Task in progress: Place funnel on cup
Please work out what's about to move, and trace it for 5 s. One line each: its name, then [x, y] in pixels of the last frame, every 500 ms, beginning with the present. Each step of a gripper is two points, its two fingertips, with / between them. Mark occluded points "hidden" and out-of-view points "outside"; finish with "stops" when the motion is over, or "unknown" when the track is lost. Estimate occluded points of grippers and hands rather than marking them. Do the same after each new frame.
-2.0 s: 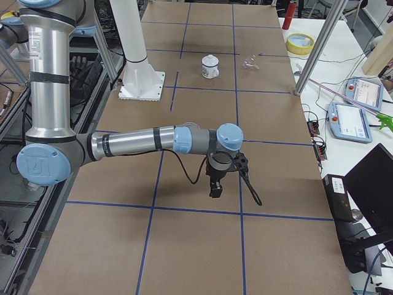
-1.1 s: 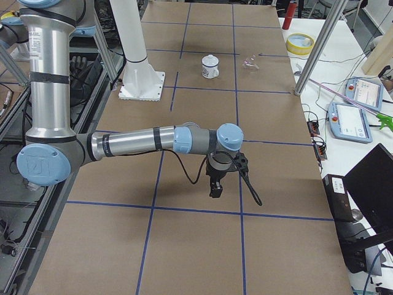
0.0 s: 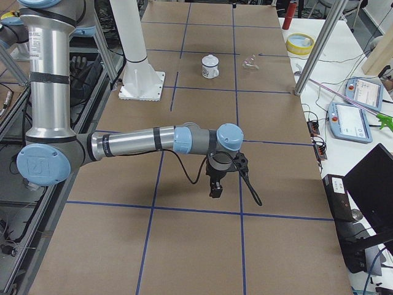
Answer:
robot's left gripper: [234, 5]/[233, 11] [232, 14]/[231, 20] [223, 30]/[223, 36] [214, 43]/[215, 50] [210, 52]/[211, 59] [209, 55]/[210, 60] stops

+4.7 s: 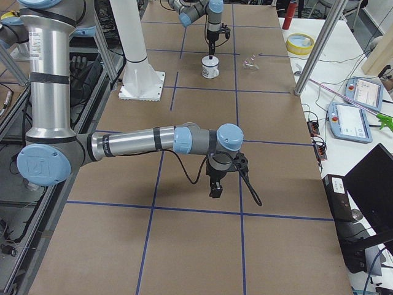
white round lid: [210, 60] [215, 52] [219, 45] [221, 43] [220, 52] [220, 54] [220, 56] stops
robot's left gripper: [210, 57]/[210, 61] [211, 55]/[211, 57] [219, 39]/[219, 42] [220, 40]/[220, 43] [219, 49]/[219, 52] [219, 51]/[220, 54] [220, 53]/[220, 56] [220, 50]/[220, 56] [225, 40]/[227, 47] [233, 39]/[240, 43] [242, 45]/[251, 47]

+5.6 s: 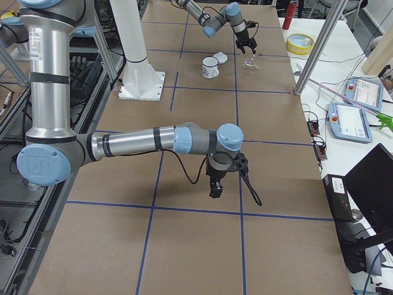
clear funnel: [250, 63] [250, 63] [250, 63] [253, 55] [244, 41] [233, 31] [219, 41] [214, 47] [210, 53] [209, 57] [209, 60]
robot's left gripper: [244, 55]/[254, 55] [247, 60]/[256, 60] [251, 63]/[256, 63] [255, 56]/[257, 56] [250, 40]/[251, 40] [237, 31]/[238, 32] [221, 44]/[222, 44] [212, 54]/[213, 55] [211, 57]/[211, 58] [210, 60]/[210, 61] [210, 58]/[210, 63]

